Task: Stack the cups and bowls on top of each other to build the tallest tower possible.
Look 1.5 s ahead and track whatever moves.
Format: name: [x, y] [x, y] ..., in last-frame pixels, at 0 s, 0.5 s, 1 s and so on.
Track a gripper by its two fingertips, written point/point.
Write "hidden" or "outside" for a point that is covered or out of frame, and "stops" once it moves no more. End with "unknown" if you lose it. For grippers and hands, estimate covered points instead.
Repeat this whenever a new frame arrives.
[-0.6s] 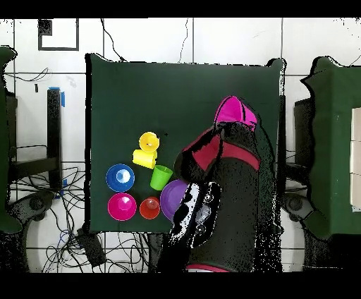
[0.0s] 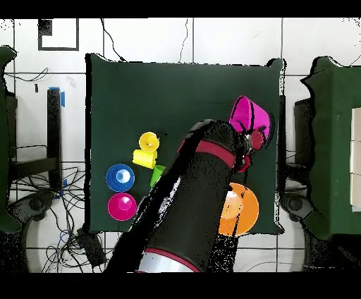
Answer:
pink bowl: [249, 119] [269, 119] [296, 130] [306, 139]
gripper: [264, 126]/[264, 126] [281, 127]/[281, 127] [302, 142]/[302, 142] [304, 155]/[304, 155]

